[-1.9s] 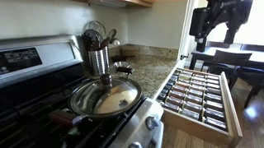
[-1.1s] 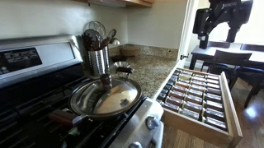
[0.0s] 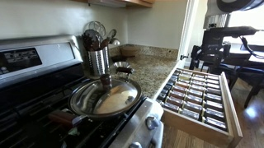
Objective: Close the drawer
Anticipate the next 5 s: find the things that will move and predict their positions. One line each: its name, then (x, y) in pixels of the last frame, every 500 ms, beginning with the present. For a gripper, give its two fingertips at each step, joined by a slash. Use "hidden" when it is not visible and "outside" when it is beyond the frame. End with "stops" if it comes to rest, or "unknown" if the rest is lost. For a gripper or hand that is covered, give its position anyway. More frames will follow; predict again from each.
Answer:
wooden spice drawer: (197, 103) (197, 103) (197, 103) (197, 103) (197, 103) (197, 103) (197, 103) (197, 103) (197, 103) (197, 103) (190, 101)
gripper: (216, 66)/(197, 67) (216, 66)/(197, 67) (222, 70)/(203, 69) (242, 74)/(223, 76) (242, 74)/(223, 77) (244, 86)/(225, 86) (243, 94)/(224, 92) (235, 95)/(218, 92) (229, 94)/(212, 92) (228, 94)/(212, 92) (222, 92)/(207, 90)

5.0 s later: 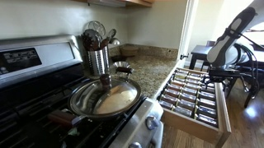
wooden spice drawer: (190, 101) (186, 100) (181, 98) (181, 98) (181, 98) (181, 98) (181, 98) (180, 98) (177, 97) (174, 96) (170, 95)
gripper: (222, 92)/(207, 90) (204, 83)/(190, 81) (209, 82)/(195, 81) (221, 83)/(205, 82) (221, 86)/(205, 84) (217, 89)/(202, 87) (213, 91)/(199, 89) (210, 89)/(196, 87) (207, 88)/(193, 85) (198, 82)/(185, 80) (193, 79)/(181, 77)

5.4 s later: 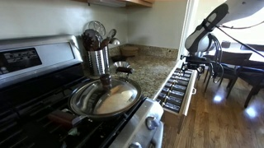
wooden spice drawer: (167, 95) (167, 95) (167, 95) (167, 95) (167, 95) (167, 95) (167, 95) (162, 93) (157, 92) (152, 91) (151, 90)
gripper: (197, 78)/(184, 76) (210, 74)/(195, 72) (207, 75)/(193, 72) (205, 80)/(193, 75) (203, 82)/(197, 79) (201, 86)/(201, 86) (194, 88)/(193, 88) (189, 87)/(189, 87) (180, 84)/(180, 84) (176, 80)/(175, 80) (182, 81)/(180, 79)

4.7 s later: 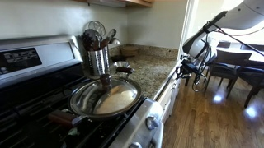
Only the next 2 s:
gripper: (176, 80)/(176, 80) (189, 80)/(184, 77) (203, 81)/(191, 76) (205, 82)/(193, 77) unknown

